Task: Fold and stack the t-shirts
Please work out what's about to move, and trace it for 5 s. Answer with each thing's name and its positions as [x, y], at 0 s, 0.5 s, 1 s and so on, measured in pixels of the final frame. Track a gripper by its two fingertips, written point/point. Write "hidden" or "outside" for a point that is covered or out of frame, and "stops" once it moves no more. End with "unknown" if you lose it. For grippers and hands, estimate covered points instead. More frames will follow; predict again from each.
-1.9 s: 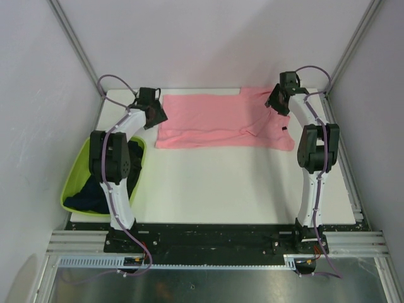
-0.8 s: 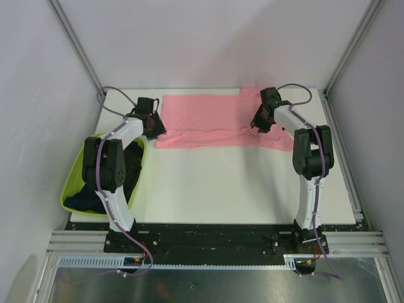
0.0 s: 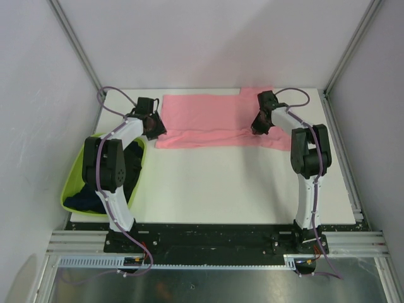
pink t-shirt: [227, 120] [227, 120] [227, 120] [227, 120] [227, 120] [227, 120] [228, 120] [229, 121] [231, 121] [233, 124] [236, 137]
robot's left gripper: [158, 137]/[165, 133] [158, 137]/[165, 133] [156, 138]/[166, 133] [156, 141]/[163, 138] [156, 144]/[162, 141] [156, 144]/[162, 141] [157, 148]/[163, 145] [158, 150]/[162, 148] [158, 146]/[160, 145] [160, 149]/[160, 149] [157, 165]/[157, 165]
robot's right gripper: [254, 133]/[254, 133] [249, 121]/[249, 121] [242, 118]/[252, 121] [273, 126]/[280, 130] [285, 147]/[291, 151] [290, 146]/[293, 149] [298, 147]/[298, 147] [299, 146]/[299, 146] [301, 146]/[301, 146] [305, 148]/[305, 148] [314, 163]/[314, 163]

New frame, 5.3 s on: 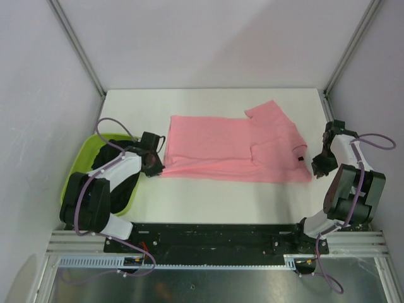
robot's left gripper: [158, 173]/[159, 173] [160, 151]/[166, 149] [167, 159]/[172, 158] [166, 155]/[172, 154] [166, 155]/[171, 154] [167, 156]/[168, 156] [167, 154]/[167, 154] [164, 150]/[170, 149] [169, 119]/[176, 117] [168, 116]/[174, 114] [170, 116]/[175, 114]
robot's right gripper: [316, 175]/[318, 177] [302, 156]/[314, 167] [280, 153]/[293, 162] [273, 156]/[286, 163] [272, 160]/[285, 167] [272, 160]/[285, 167] [272, 159]/[285, 166] [272, 158]/[286, 165] [277, 131]/[290, 140] [273, 116]/[285, 124] [272, 109]/[283, 117]

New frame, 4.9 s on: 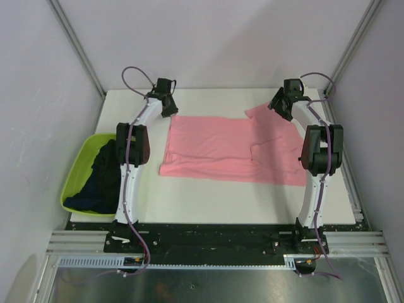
robot's right gripper: [272, 109]/[283, 116] [271, 105]/[283, 112] [271, 102]/[282, 108] [275, 104]/[281, 107] [281, 108]/[283, 108] [278, 106]/[284, 109] [280, 104]/[286, 108] [277, 104]/[282, 108] [276, 105]/[282, 108] [278, 108]/[280, 108] [277, 107]/[277, 107]

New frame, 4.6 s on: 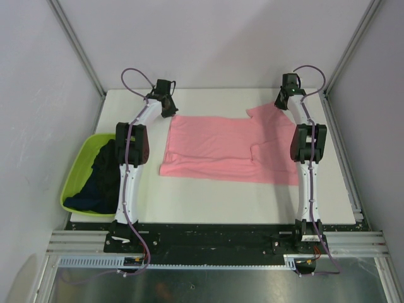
robot's left gripper: [173, 115]/[173, 115] [173, 112]/[173, 112] [171, 103]/[171, 103] [169, 102]/[173, 100] [172, 114]/[176, 112] [172, 114]/[176, 112] [173, 114]/[173, 114] [174, 112]/[174, 112] [172, 104]/[172, 104] [168, 119]/[168, 119] [164, 124]/[164, 124]
robot's right gripper: [279, 108]/[279, 108] [277, 106]/[277, 106] [285, 98]/[285, 98] [286, 101]/[286, 101] [286, 101]/[286, 101] [285, 101]/[285, 101] [285, 101]/[285, 101] [285, 101]/[285, 101] [288, 95]/[288, 95] [291, 117]/[291, 117] [290, 129]/[290, 129]

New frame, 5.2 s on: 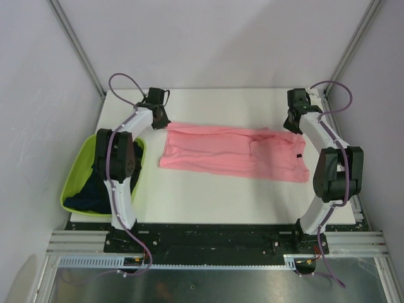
robot's left gripper: [163, 127]/[163, 127] [162, 127]/[162, 127] [161, 136]/[161, 136] [162, 138]/[162, 138] [158, 144]/[170, 140] [164, 137]/[174, 133] [167, 136]/[176, 133] [167, 136]/[176, 133] [168, 137]/[176, 134] stops
robot's right gripper: [294, 131]/[294, 131] [298, 133]/[298, 133] [298, 142]/[298, 142] [299, 143]/[299, 143] [290, 144]/[299, 149] [267, 137]/[276, 140] [266, 130]/[273, 132] [267, 135]/[271, 136] [268, 138]/[268, 138] [261, 147]/[261, 147] [252, 159]/[252, 159]

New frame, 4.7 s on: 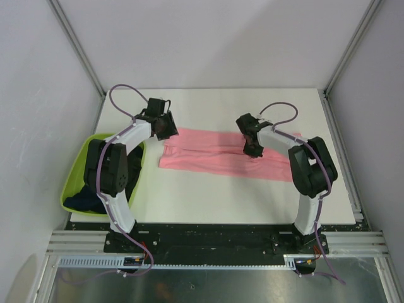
robot's left gripper: [170, 137]/[177, 134] [172, 137]/[180, 134] [190, 144]/[199, 142] [197, 141]/[205, 139] [202, 140]/[210, 138] [215, 147]/[221, 146] [223, 150]/[229, 150] [247, 153]/[255, 155] [248, 158]/[254, 160] [252, 159]/[252, 159] [253, 156]/[253, 156]
robot's right gripper: [254, 156]/[254, 156] [252, 160]/[252, 160] [253, 145]/[257, 147] [244, 149]/[246, 149] [239, 154]/[241, 154] [261, 136]/[267, 138] [279, 144]/[284, 146] [278, 145]/[285, 148] [278, 147]/[283, 150] [281, 149]/[281, 149] [285, 148]/[285, 148]

